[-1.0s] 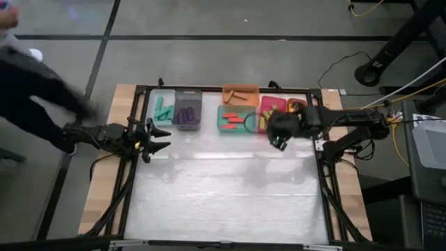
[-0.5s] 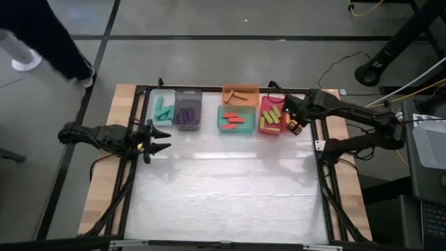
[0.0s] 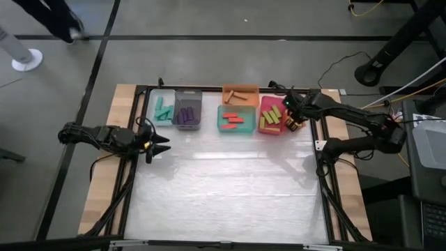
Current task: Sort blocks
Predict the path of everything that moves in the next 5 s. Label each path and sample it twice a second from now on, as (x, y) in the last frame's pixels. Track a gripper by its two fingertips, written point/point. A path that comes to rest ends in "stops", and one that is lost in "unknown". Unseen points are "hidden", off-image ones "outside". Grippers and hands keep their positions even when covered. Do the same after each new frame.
robot's right gripper: (296, 116)/(299, 113) (298, 117)/(303, 112) (293, 117)/(300, 111) (292, 108)/(298, 102) (284, 113)/(285, 105) (278, 118)/(279, 113) (276, 126)/(277, 120) (278, 129)/(280, 123) (280, 139)/(280, 132) (281, 146)/(279, 138) (280, 146)/(279, 137)

